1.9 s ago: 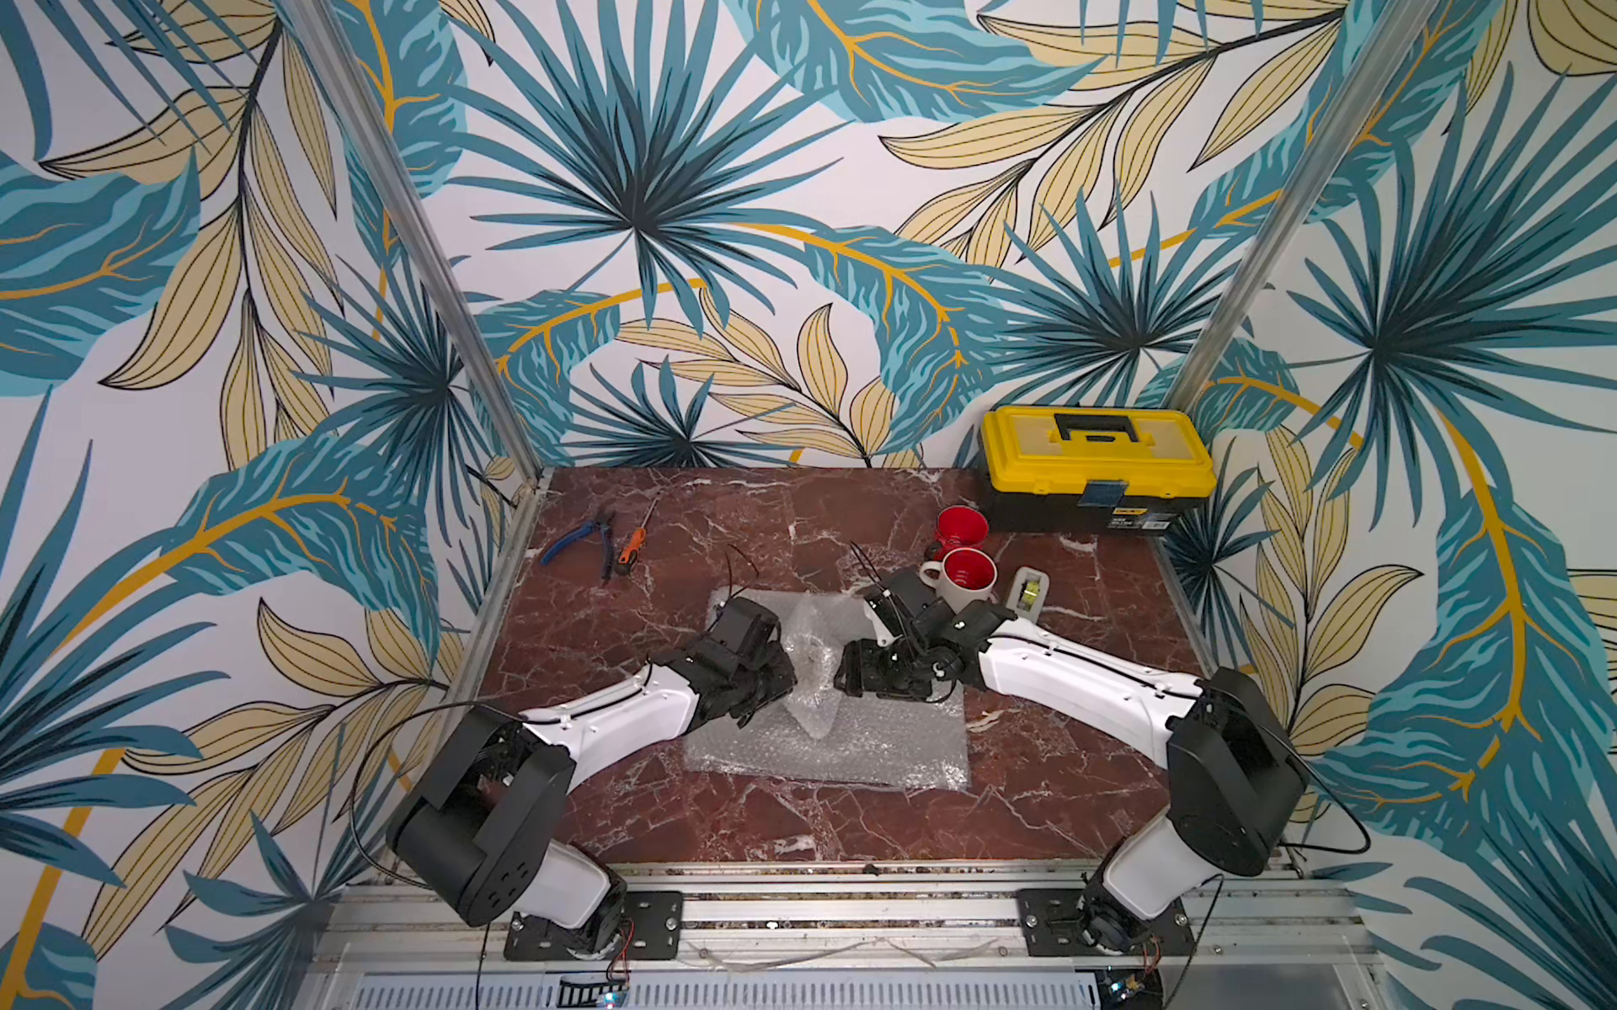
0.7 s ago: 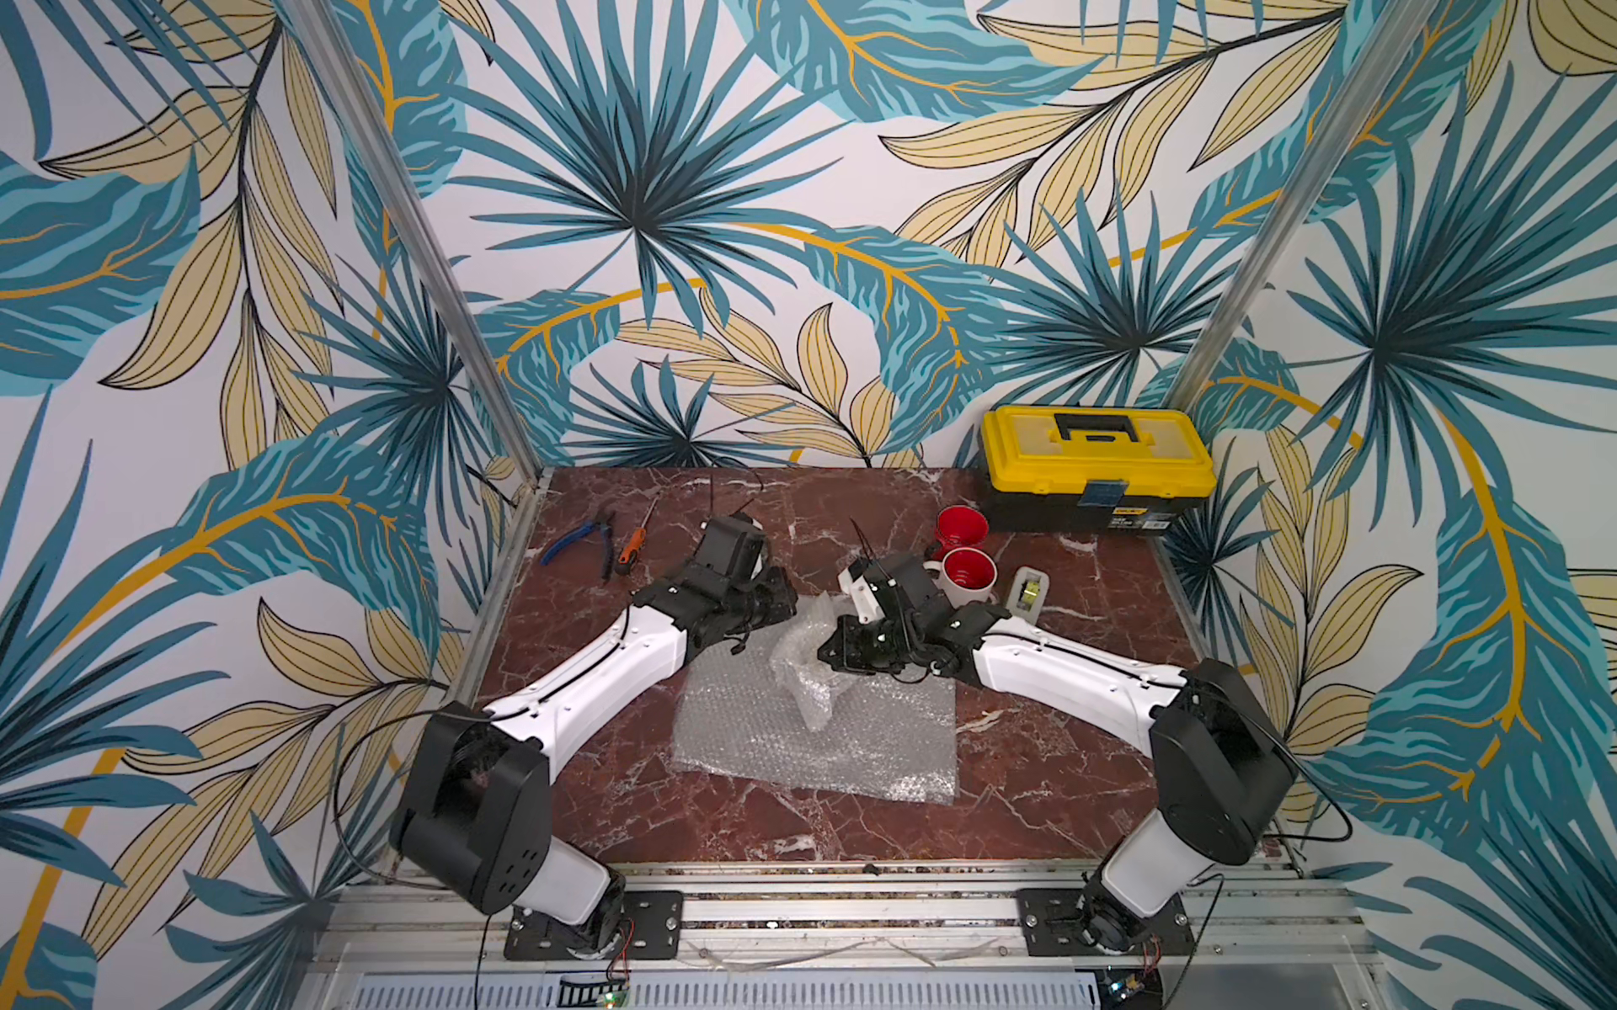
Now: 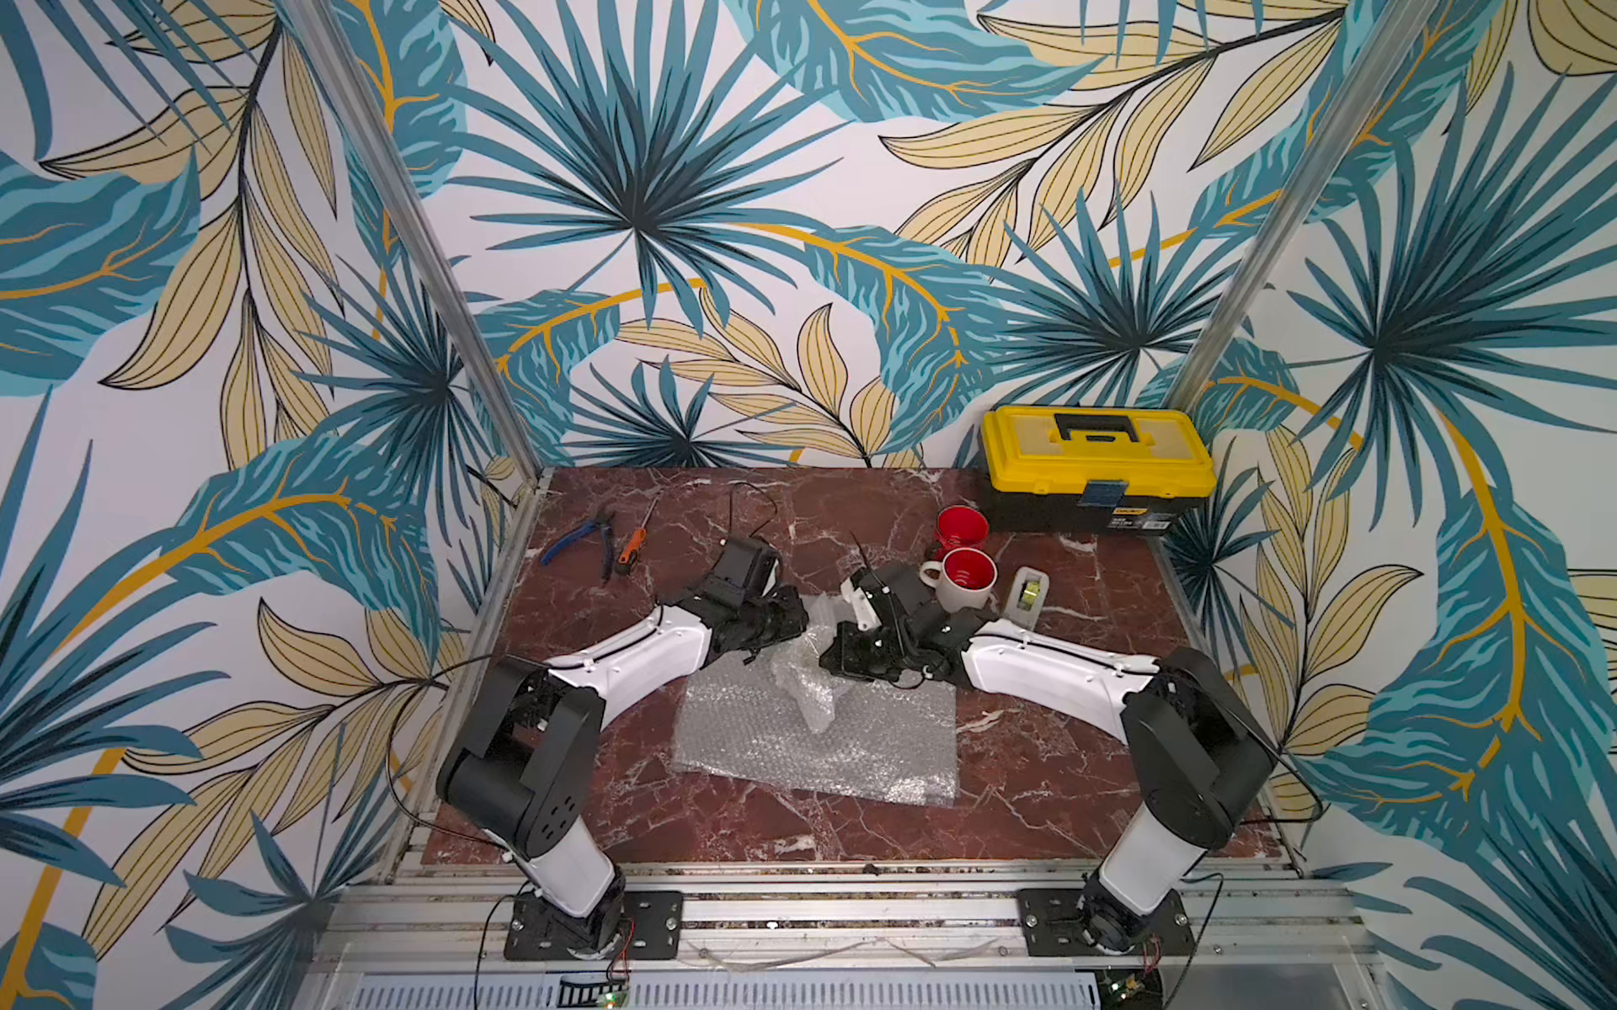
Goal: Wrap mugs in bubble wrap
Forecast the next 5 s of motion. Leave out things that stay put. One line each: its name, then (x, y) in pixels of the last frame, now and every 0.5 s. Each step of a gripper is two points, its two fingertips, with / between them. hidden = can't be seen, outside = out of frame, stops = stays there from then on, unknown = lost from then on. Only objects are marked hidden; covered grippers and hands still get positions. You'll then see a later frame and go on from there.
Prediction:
bubble-wrapped white mug: (811, 669) (813, 669) (812, 669) (812, 669) (815, 669) (821, 667) hidden hidden (798, 590) (741, 509) (709, 516)
robot's left gripper: (801, 621)/(808, 618) (802, 621)/(809, 619) (802, 621)/(809, 619) (801, 620)/(808, 618) (744, 599)/(793, 583) (790, 704)/(845, 705) (793, 709)/(832, 713) (807, 690)/(815, 691) (791, 631)/(800, 632) (725, 521)/(733, 521) (696, 534)/(724, 535)
robot's right gripper: (820, 661)/(821, 661) (855, 675)/(856, 675) (854, 690)/(856, 690) (841, 689)/(842, 689) (873, 652)/(896, 652) (938, 632)/(975, 636) (941, 636)/(979, 639) (941, 645)/(977, 648) (956, 645)/(992, 648) (967, 645)/(1011, 649) (980, 640)/(1033, 649)

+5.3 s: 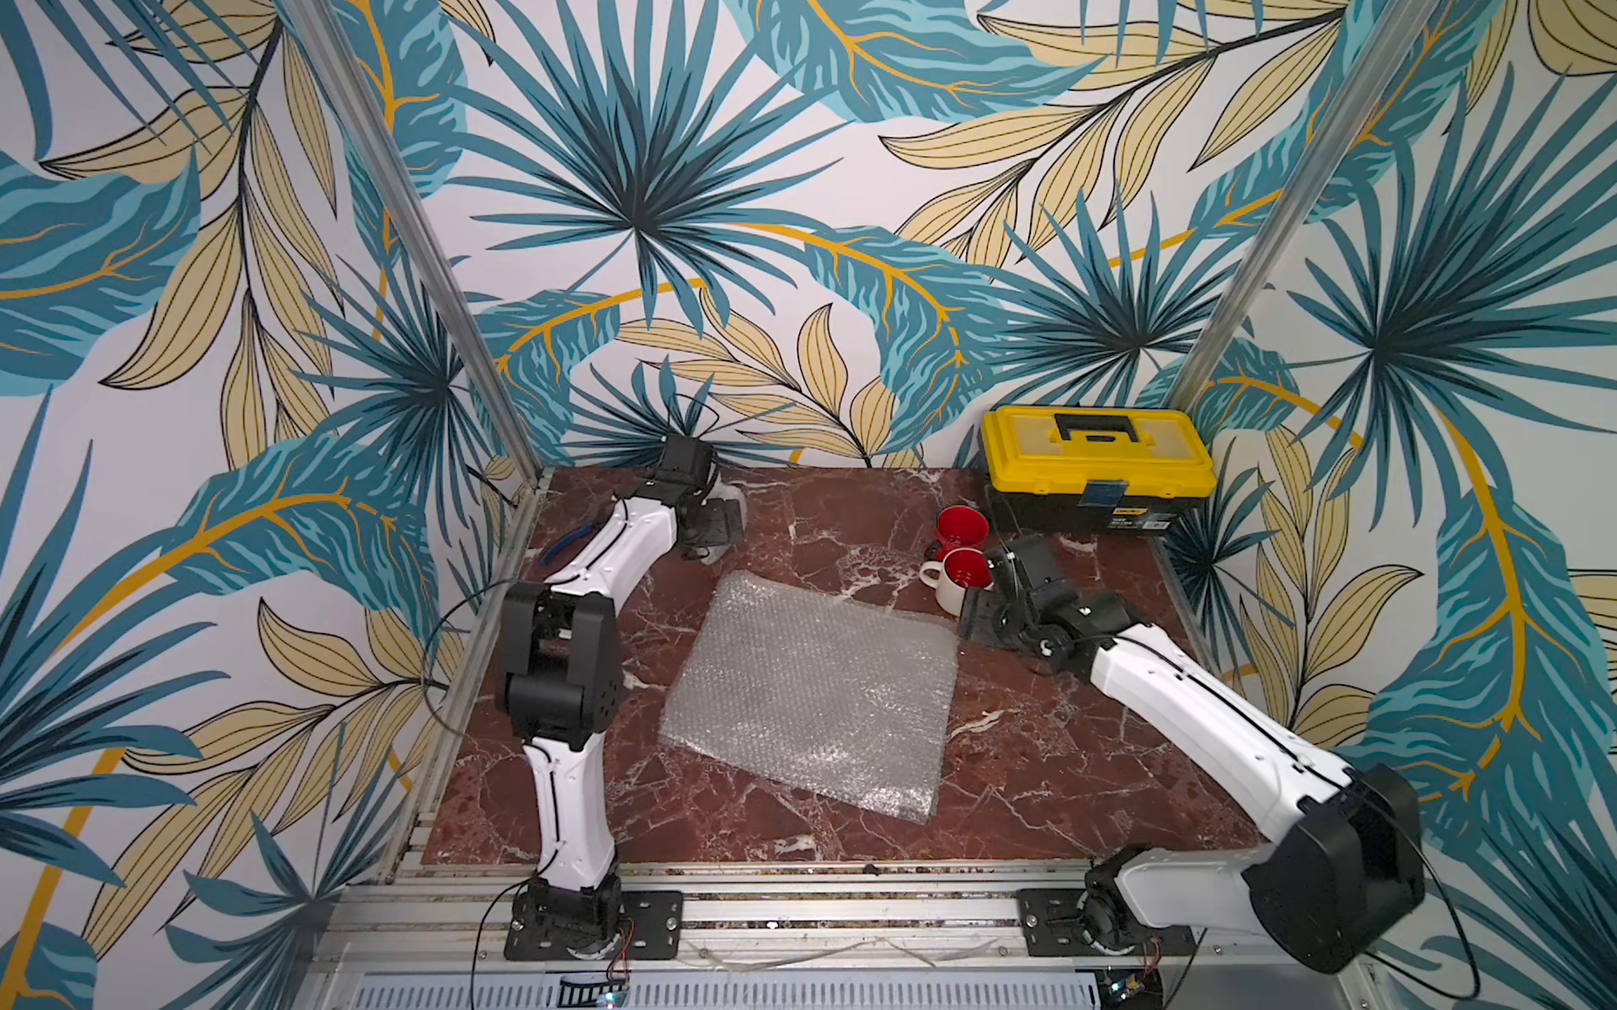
red mug: (960, 530) hidden hidden hidden hidden (922, 510) (892, 563) hidden hidden hidden hidden
robot's left gripper: (673, 535)/(731, 527) (708, 614)/(767, 603) (680, 629)/(739, 613) (651, 648)/(709, 625) (653, 678)/(709, 654) (674, 702)/(730, 679) (703, 752)/(761, 727) (656, 717)/(717, 688) (688, 676)/(742, 649) (687, 665)/(738, 635) (697, 668)/(752, 644)
robot's right gripper: (965, 613)/(1018, 625) (900, 556)/(935, 564) (907, 536)/(939, 544) (914, 542)/(942, 550) (930, 550)/(937, 552) (919, 552)/(927, 554) (900, 572)/(908, 573) (854, 683)/(863, 682) (839, 701)/(849, 701) (834, 709)/(843, 709) (818, 699)/(856, 700)

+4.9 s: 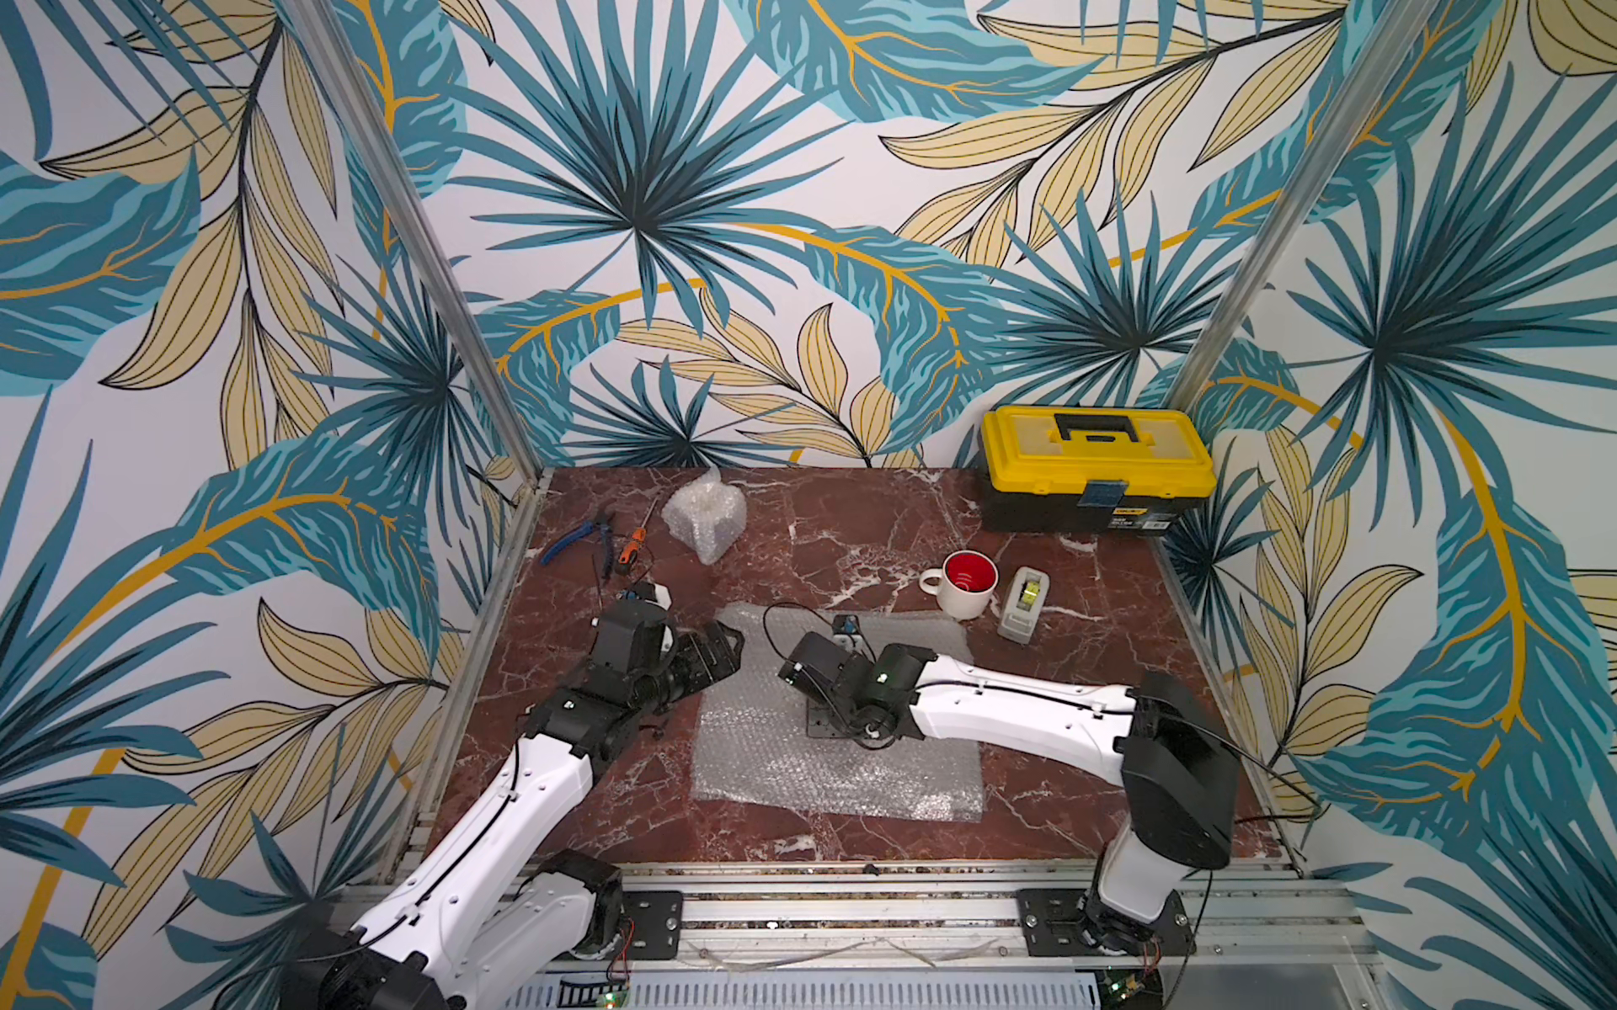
robot's left gripper: (690, 665)/(742, 638) (768, 628)/(828, 625) (824, 628)/(883, 635) (832, 631)/(891, 639) (832, 631)/(891, 639) (819, 625)/(880, 627) (776, 613)/(836, 599) (775, 646)/(830, 633) (781, 662)/(834, 649) (782, 675)/(835, 662) (786, 680)/(839, 667)
robot's right gripper: (814, 711)/(849, 711) (966, 640)/(1004, 654) (963, 665)/(987, 676) (941, 641)/(957, 651) (933, 632)/(945, 639) (923, 632)/(924, 632) (857, 666)/(858, 666) (838, 689)/(839, 689) (837, 692)/(838, 692) (843, 685)/(855, 683) (911, 751)/(952, 749)

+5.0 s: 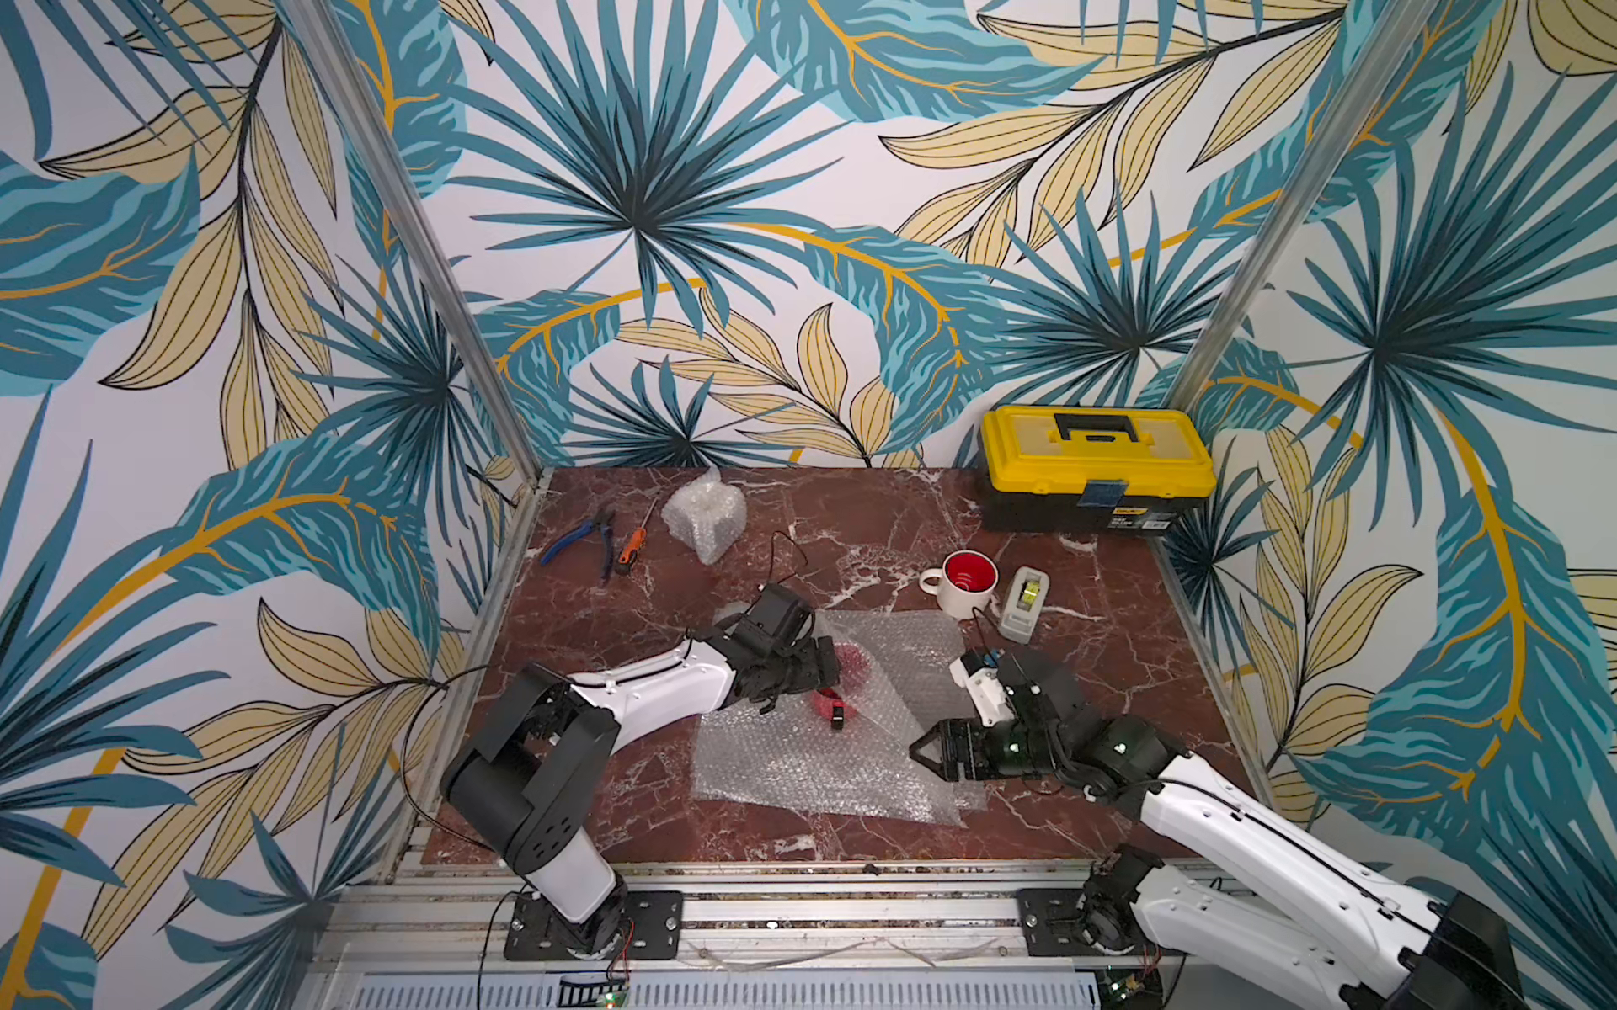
bubble wrap sheet: (816, 720) (816, 720) (812, 714) (798, 706) (783, 701) (775, 700) stops
robot's left gripper: (786, 680)/(839, 667) (784, 684)/(837, 670) (783, 689)/(837, 674) (783, 689)/(837, 674) (775, 689)/(829, 674) (750, 670)/(805, 655) (748, 680)/(806, 666) (753, 689)/(808, 675) (753, 689)/(808, 674) (752, 687)/(807, 672) (703, 701)/(760, 679)
robot's right gripper: (912, 751)/(952, 749) (931, 795)/(957, 797) (930, 759)/(934, 760) (881, 691)/(883, 691) (831, 662)/(832, 662) (819, 660)/(819, 660) (814, 664)/(818, 665) (807, 649)/(824, 652) (846, 648)/(889, 645) (830, 662)/(874, 656) (827, 674)/(871, 669)

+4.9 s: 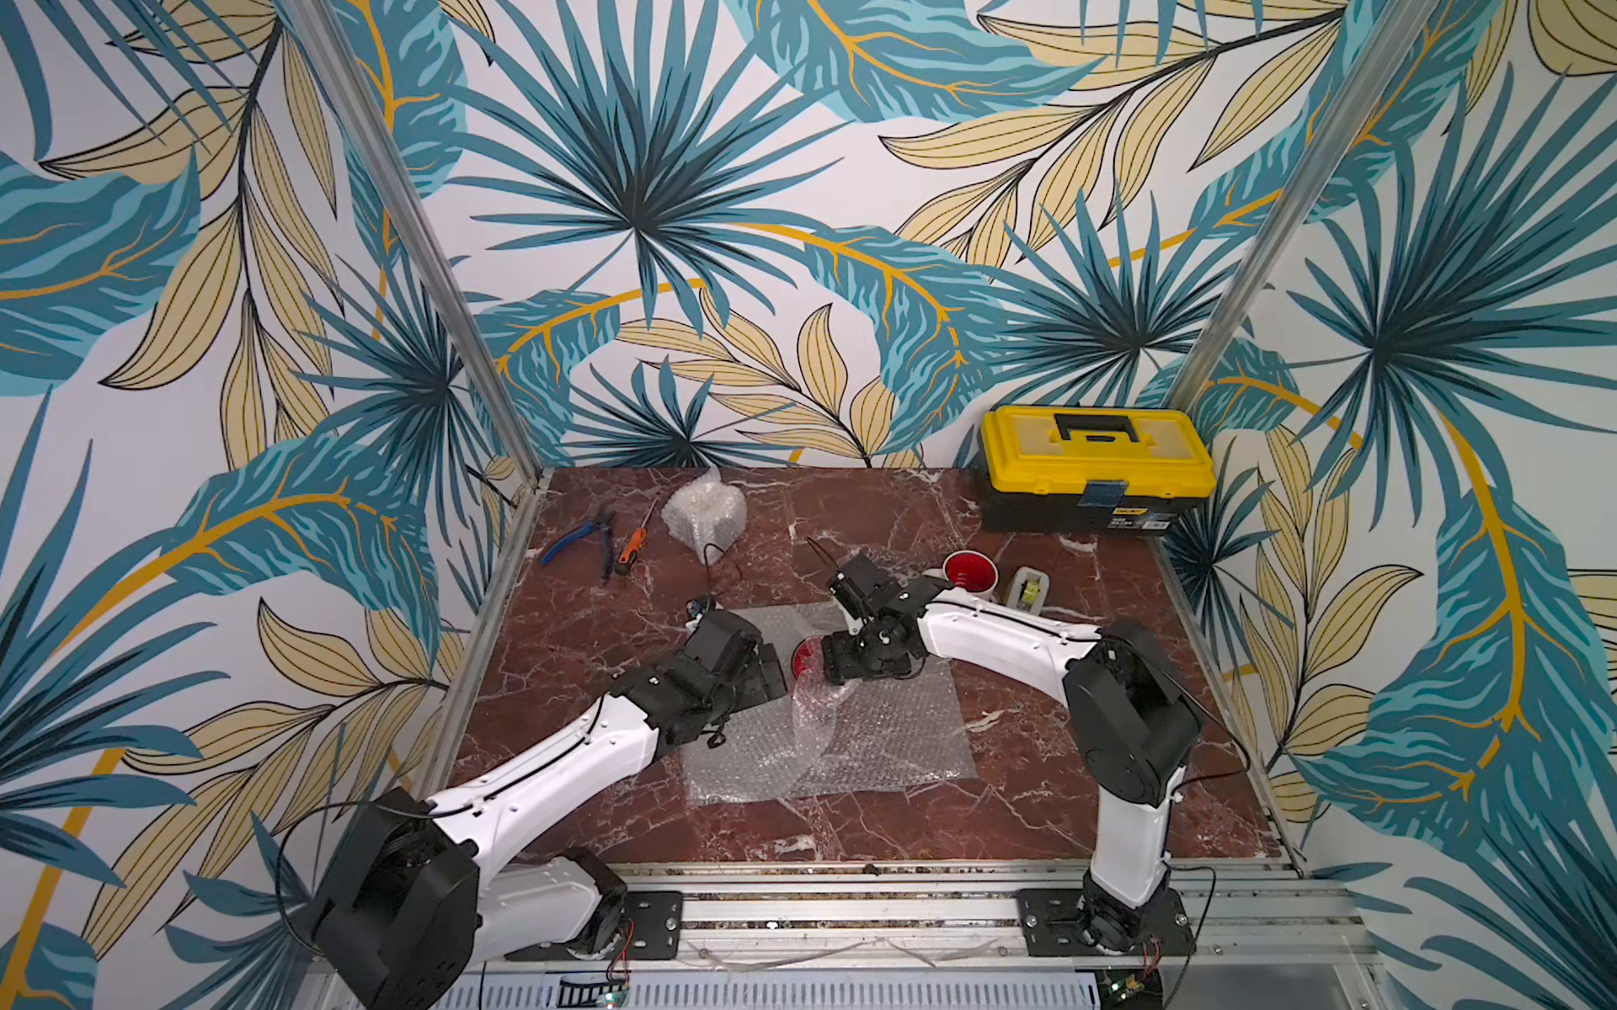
bubble wrap sheet: (768, 697) (768, 697) (768, 697) (768, 697) (768, 697) (768, 697) (771, 690) (786, 673) (796, 666) stops
robot's left gripper: (717, 687)/(777, 667) (657, 785)/(711, 754) (682, 777)/(729, 751) (696, 759)/(736, 740) (716, 753)/(749, 736) (737, 736)/(753, 728) (759, 724)/(760, 724) (816, 654)/(816, 654) (820, 635)/(821, 634) stops
robot's right gripper: (827, 674)/(871, 669) (828, 675)/(871, 669) (828, 675)/(872, 670) (828, 676)/(871, 670) (828, 676)/(871, 670) (827, 676)/(871, 671) (826, 678)/(868, 673) (823, 680)/(866, 675) (830, 659)/(873, 655) (852, 651)/(897, 648) (832, 663)/(877, 658)

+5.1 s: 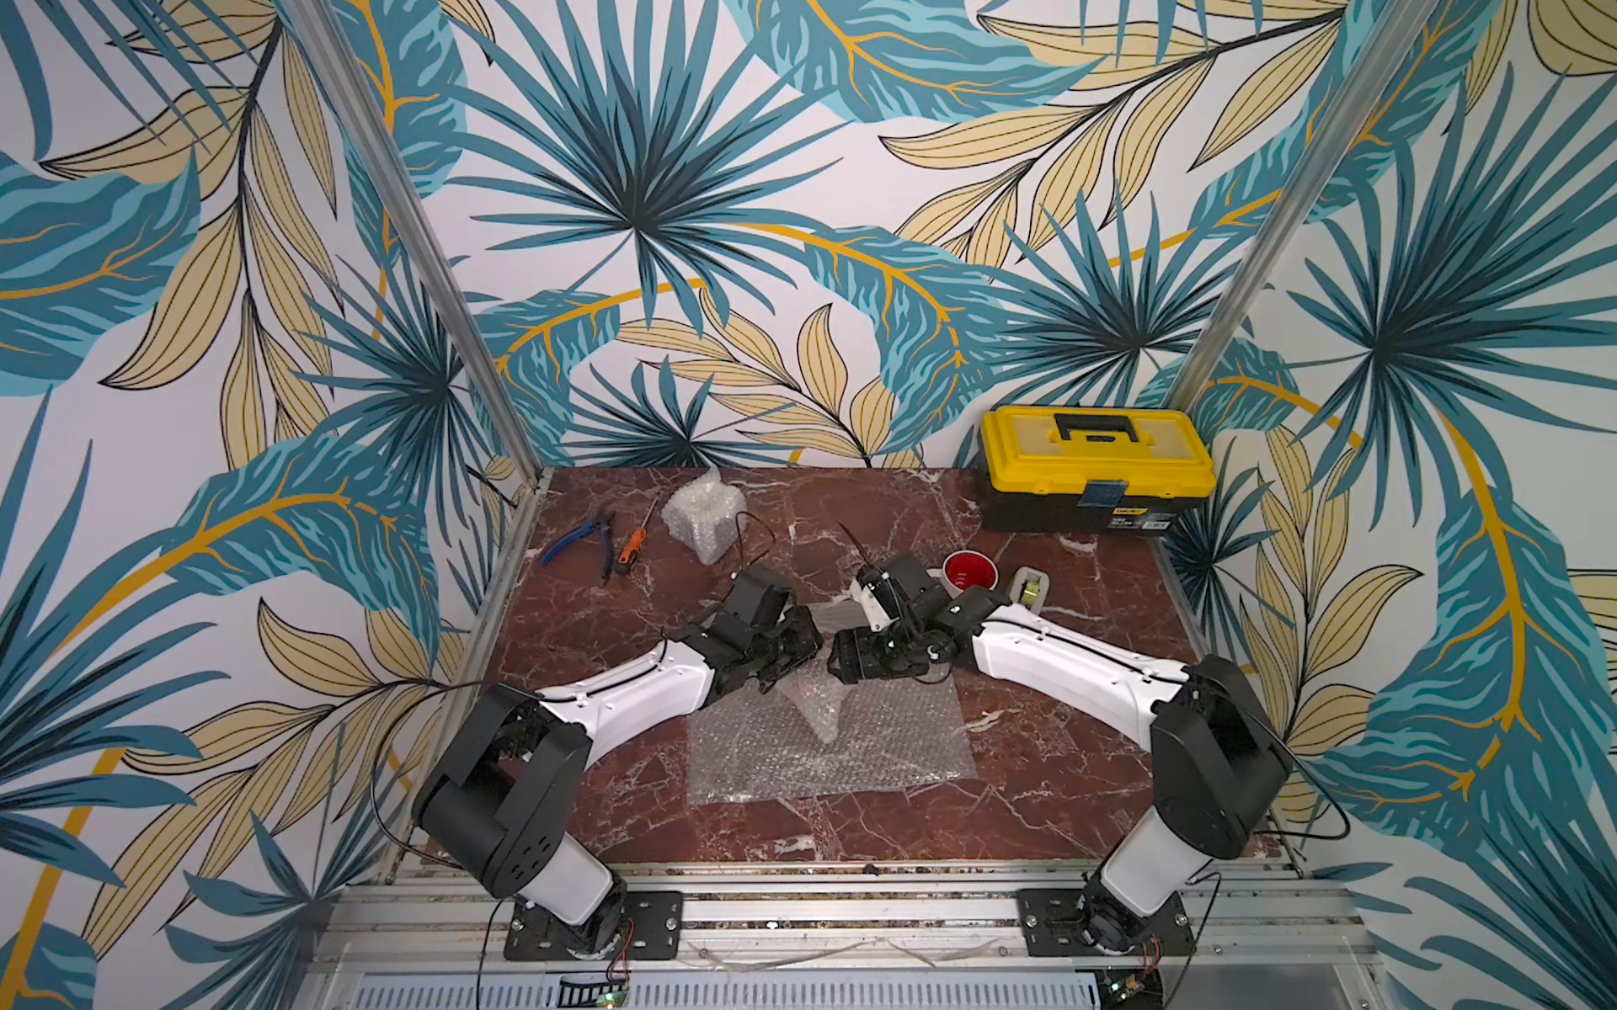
robot's left gripper: (819, 639)/(820, 638) (809, 633)/(812, 631) (735, 606)/(769, 583) (711, 606)/(748, 579) (722, 601)/(732, 594) (735, 578)/(735, 578) (765, 593)/(765, 592) (796, 629)/(797, 629) (817, 653)/(818, 653) (828, 667)/(829, 667) (829, 668)/(830, 668)

